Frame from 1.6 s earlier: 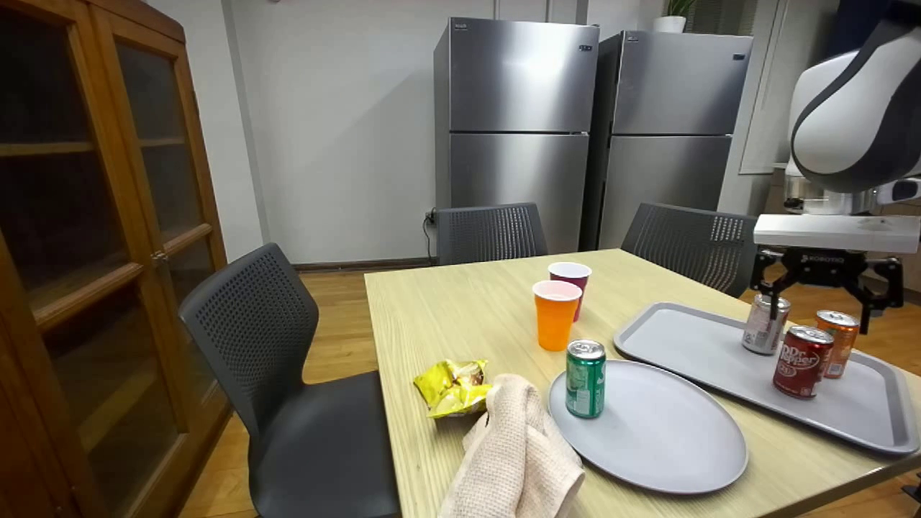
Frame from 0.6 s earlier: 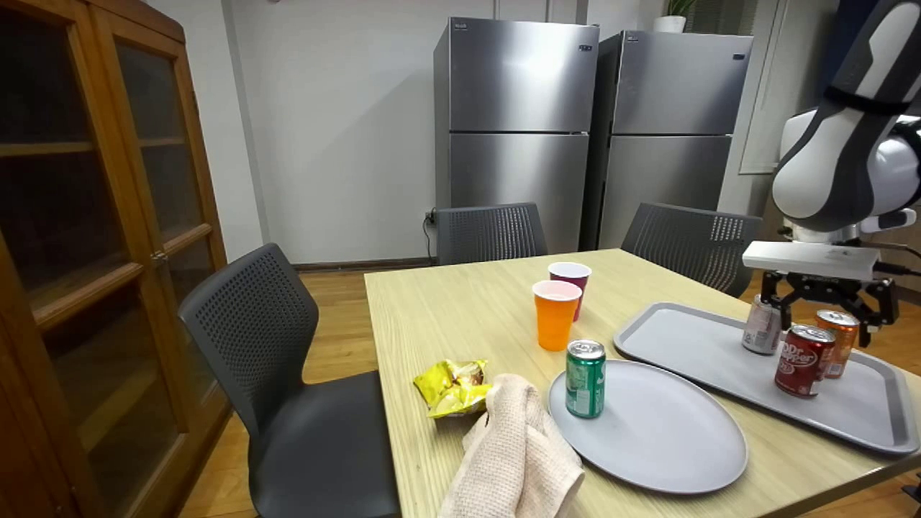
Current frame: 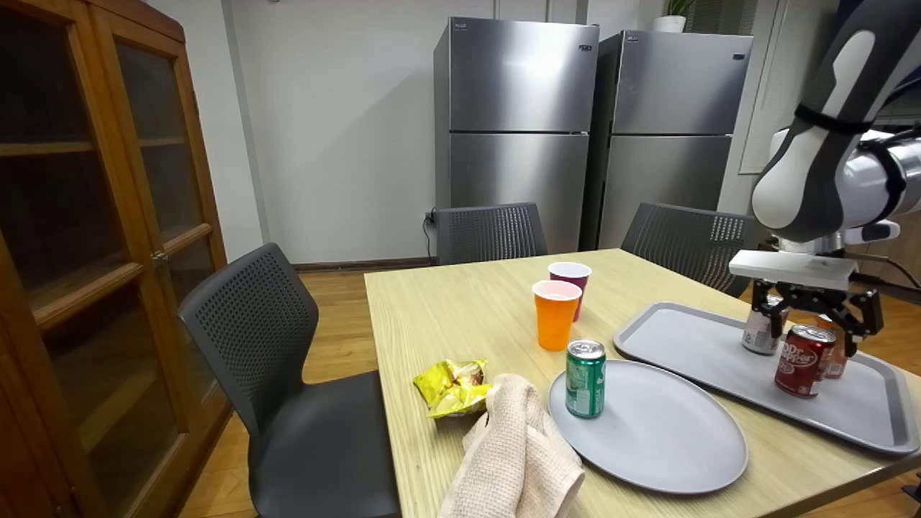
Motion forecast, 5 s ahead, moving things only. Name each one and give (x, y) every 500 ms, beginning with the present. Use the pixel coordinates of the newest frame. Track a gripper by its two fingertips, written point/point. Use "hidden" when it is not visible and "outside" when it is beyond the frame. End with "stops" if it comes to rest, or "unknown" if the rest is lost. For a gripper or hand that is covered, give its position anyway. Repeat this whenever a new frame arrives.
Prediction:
gripper: (850, 353)/(780, 338) (840, 358)/(791, 347) (830, 351)/(783, 340) (802, 324)/(755, 315) (810, 328)/(759, 319) (839, 324)/(765, 310) (865, 334)/(787, 319) (868, 349)/(793, 329) (856, 354)/(788, 332) (860, 361)/(793, 339) (851, 365)/(806, 349)

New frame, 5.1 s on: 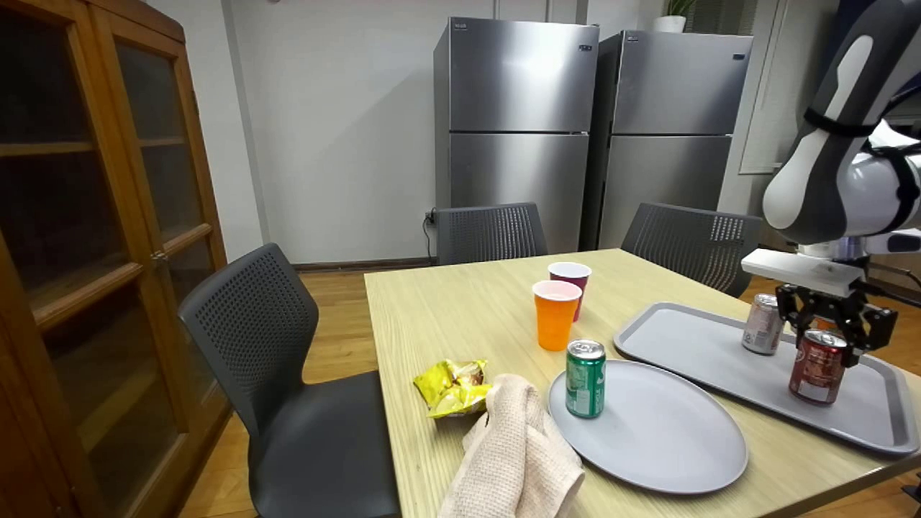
red Dr Pepper can: (819, 367) (793, 352) (767, 335) (722, 335) (680, 339) (655, 350) (650, 353) (641, 349) (630, 348) (624, 349) (623, 355)
gripper: (851, 365)/(806, 349) (836, 356)/(793, 341) (796, 334)/(753, 320) (752, 326)/(709, 314) (705, 331)/(662, 320) (679, 345)/(634, 336) (678, 344)/(633, 335) (665, 342)/(623, 333) (654, 341)/(614, 333) (646, 342)/(608, 334) (645, 347)/(607, 339)

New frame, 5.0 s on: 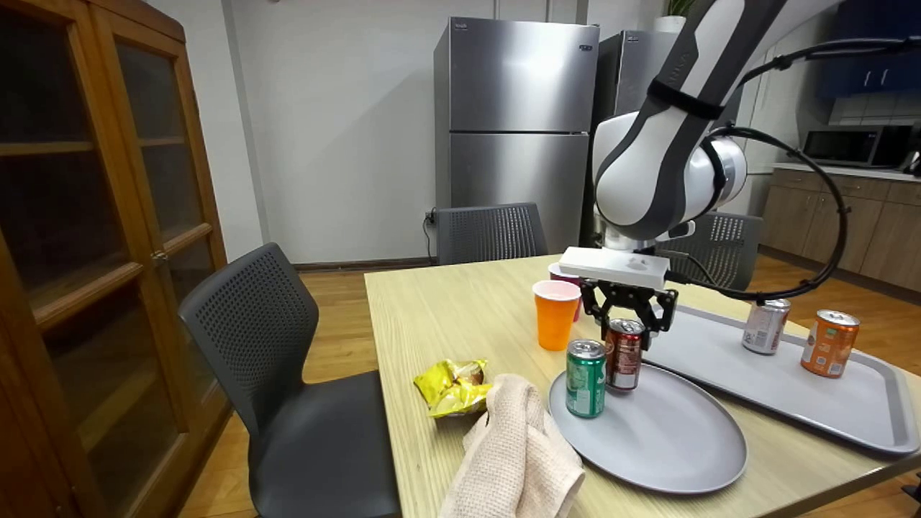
gripper: (645, 347)/(607, 339) (660, 338)/(605, 327) (678, 316)/(622, 306) (718, 311)/(660, 301) (746, 311)/(686, 301) (747, 312)/(687, 301) (748, 315)/(688, 304) (752, 311)/(693, 299) (777, 307)/(716, 295) (788, 310)/(726, 299) (784, 313)/(725, 302)

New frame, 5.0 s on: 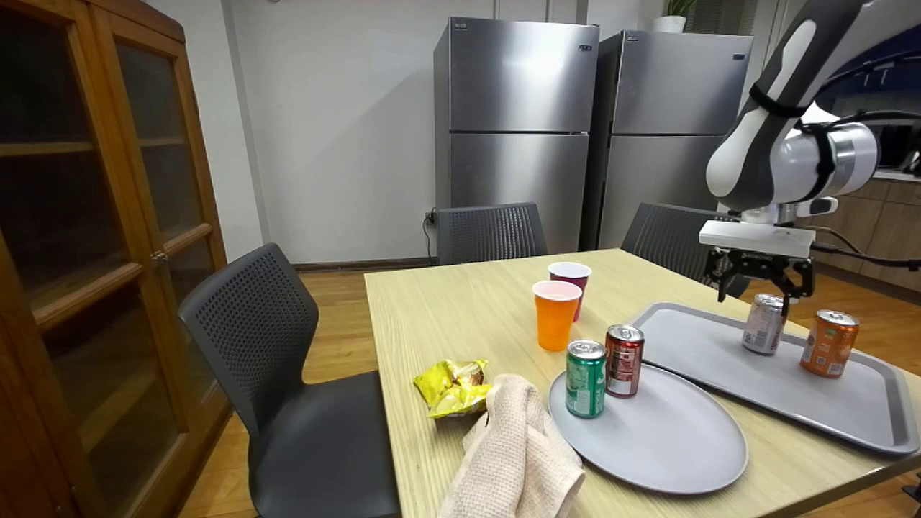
silver soda can: (764, 324) (764, 324) (764, 324) (763, 323) (758, 320) (748, 317) (739, 320) (732, 325) (725, 329) (719, 337) (712, 345)
gripper: (784, 313)/(725, 302) (787, 315)/(729, 303) (788, 313)/(732, 301) (791, 312)/(737, 301) (781, 314)/(746, 307) (773, 310)/(737, 304) (765, 308)/(727, 303) (762, 312)/(722, 309) (749, 317)/(707, 316) (734, 324)/(693, 325) (733, 328)/(691, 330)

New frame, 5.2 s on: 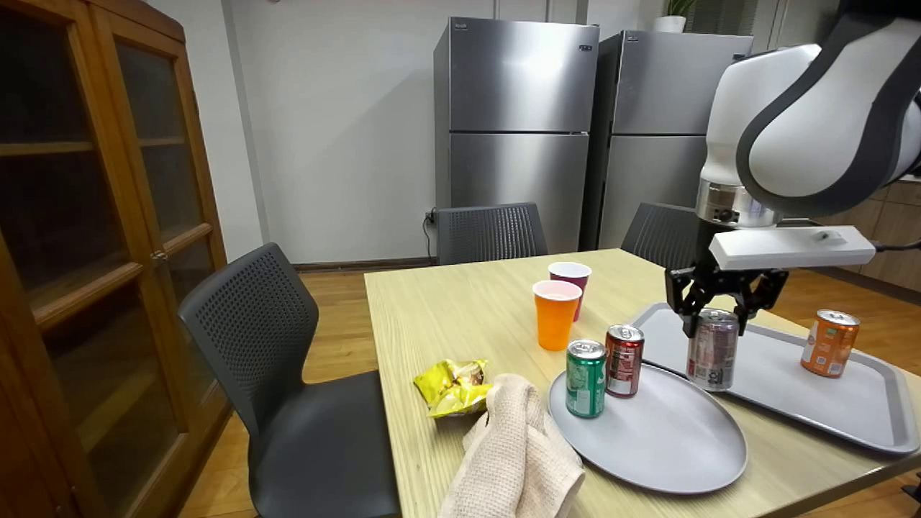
silver soda can: (712, 350) (703, 362) (688, 372) (673, 387) (666, 401) (664, 409) (661, 413) stops
gripper: (732, 331)/(691, 335) (723, 346)/(683, 350) (704, 349)/(665, 356) (687, 363)/(649, 373) (681, 377)/(643, 387) (680, 385)/(642, 395) (677, 389)/(639, 398) (681, 377)/(624, 388) (680, 355)/(621, 362) (694, 327)/(634, 330) (717, 306)/(656, 303)

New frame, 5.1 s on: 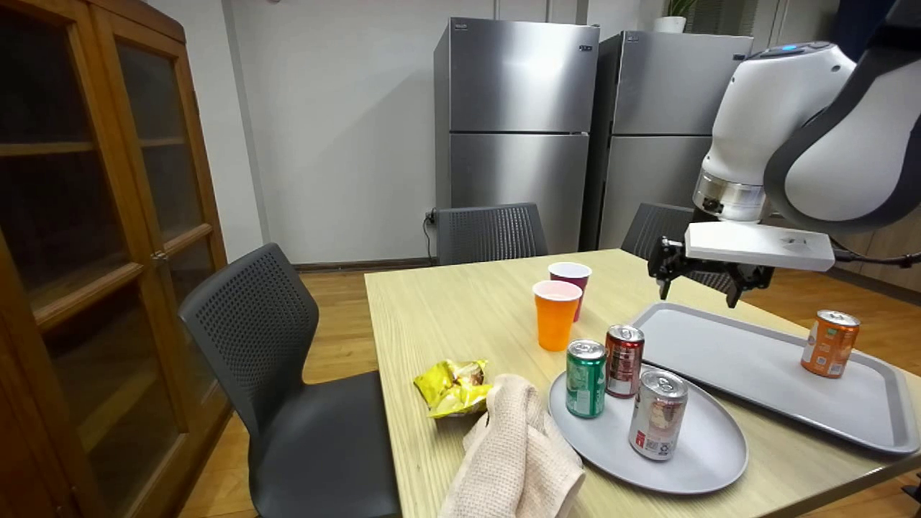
orange soda can: (829, 344) (829, 344) (829, 344) (829, 344) (829, 344) (829, 344) (829, 344) (829, 344) (827, 342) (822, 339) (809, 331)
gripper: (726, 302)/(664, 297) (752, 301)/(690, 292) (762, 302)/(700, 294) (794, 294)/(734, 292) (832, 291)/(771, 291) (856, 298)/(793, 299) (860, 310)/(797, 310) (861, 321)/(798, 321) (863, 329)/(804, 328) (851, 329)/(809, 327) (831, 316)/(789, 315)

